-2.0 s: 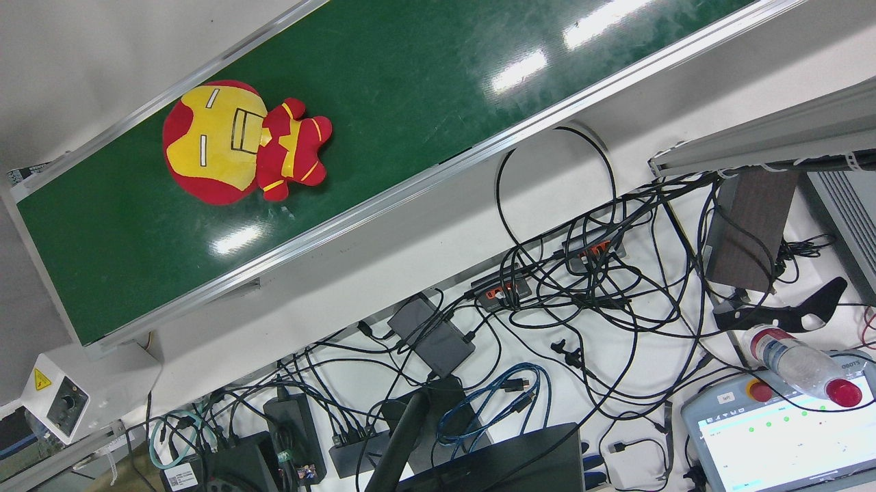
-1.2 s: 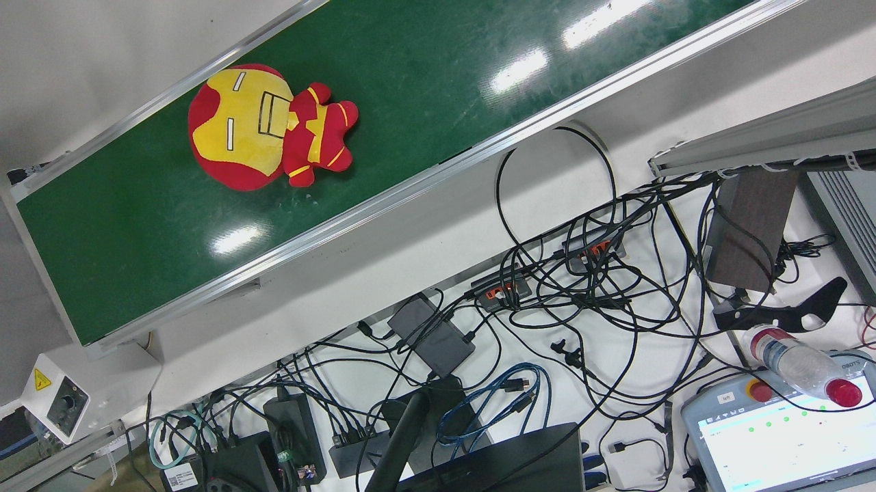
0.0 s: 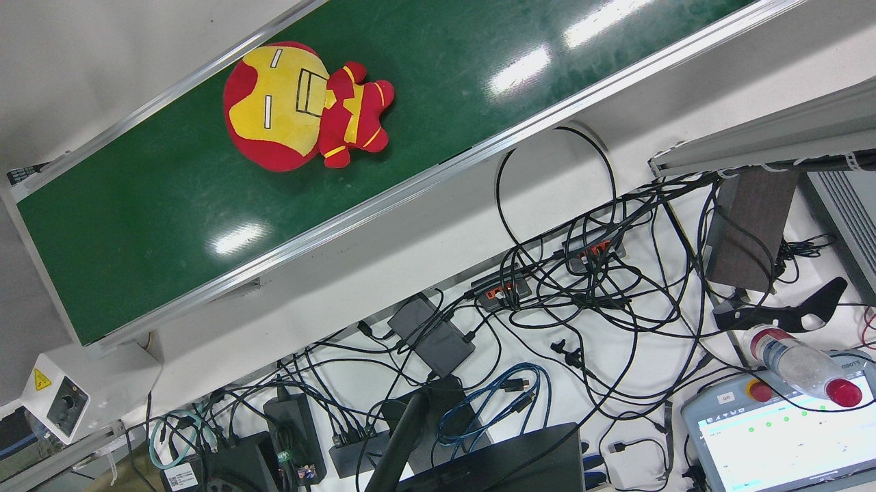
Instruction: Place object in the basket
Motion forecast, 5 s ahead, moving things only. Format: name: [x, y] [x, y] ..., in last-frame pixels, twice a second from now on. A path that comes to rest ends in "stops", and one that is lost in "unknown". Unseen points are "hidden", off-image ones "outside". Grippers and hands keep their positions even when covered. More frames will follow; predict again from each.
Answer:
red and yellow Iron Man plush toy: [304, 108] [325, 96] [346, 84] [365, 73] [382, 62] [410, 46] [436, 32] [454, 22] [474, 12] [497, 3] [521, 0]

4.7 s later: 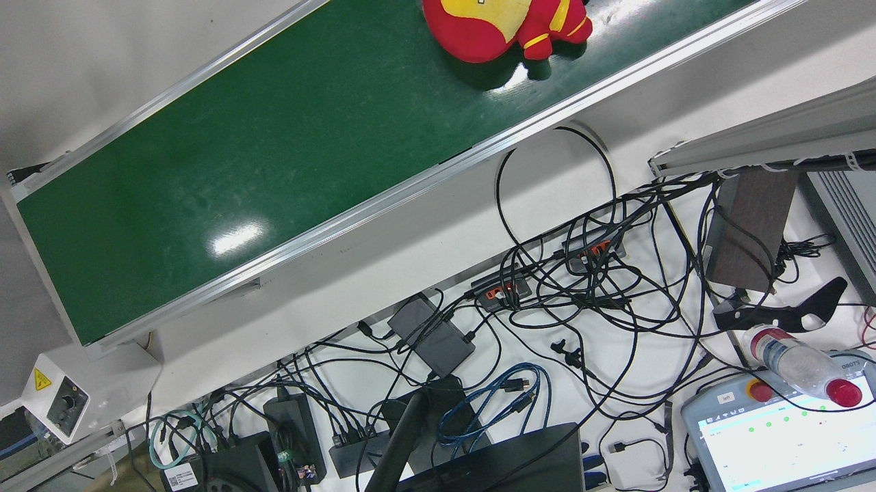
red and yellow Iron Man plush toy: [505, 0] [531, 0] [556, 0] [575, 0] hidden hidden hidden hidden hidden hidden hidden

